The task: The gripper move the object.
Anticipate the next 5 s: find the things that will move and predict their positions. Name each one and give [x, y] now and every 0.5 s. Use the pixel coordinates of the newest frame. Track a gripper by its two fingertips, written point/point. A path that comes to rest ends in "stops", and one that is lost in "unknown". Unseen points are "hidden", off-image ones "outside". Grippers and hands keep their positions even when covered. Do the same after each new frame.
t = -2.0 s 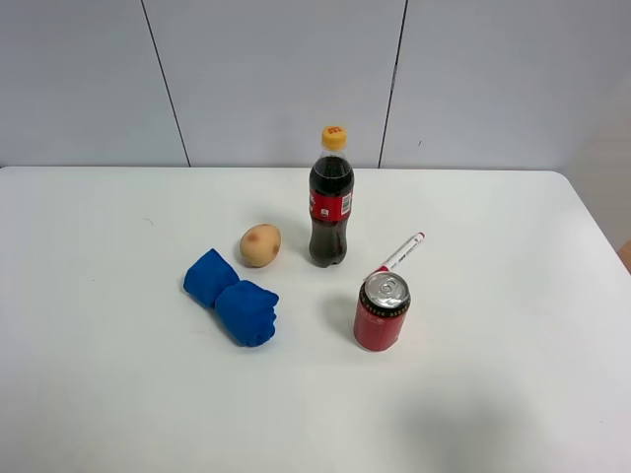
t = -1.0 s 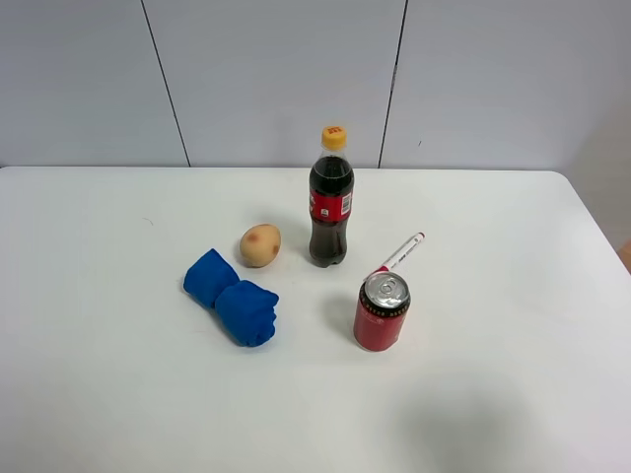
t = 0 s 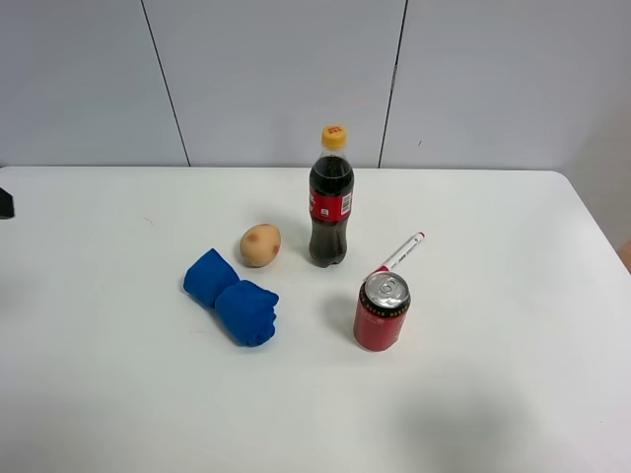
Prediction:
rolled blue towel: [233, 300] [233, 300] [233, 300] [233, 300] [233, 300] [233, 300] [235, 303] [225, 269] [210, 224] [247, 157] [372, 168]
black robot gripper: outside outside [173, 265]/[233, 246] [180, 264]/[238, 242] [184, 279]/[240, 256] [192, 297]/[245, 273] [196, 310]/[248, 287] [206, 272]/[239, 249] [214, 218]/[225, 197] [270, 158]/[274, 140] [395, 178]/[405, 160]

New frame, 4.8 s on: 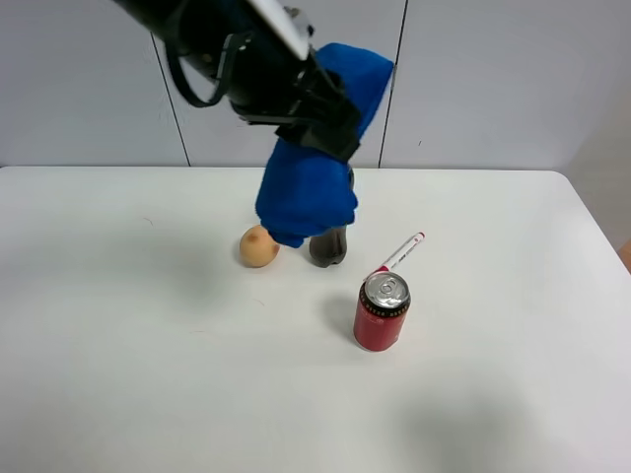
rolled blue towel: [318, 150] [429, 190] [510, 281] [509, 318] [489, 298] [469, 307] [464, 313] stops
black robot gripper: [345, 160]/[353, 143] [449, 201]/[460, 181] [521, 293]/[528, 274] [513, 326]/[527, 312] [485, 298]/[505, 293] [461, 300]/[482, 300] [445, 301]/[484, 310] [441, 279]/[505, 299] [470, 185]/[551, 218] outside outside

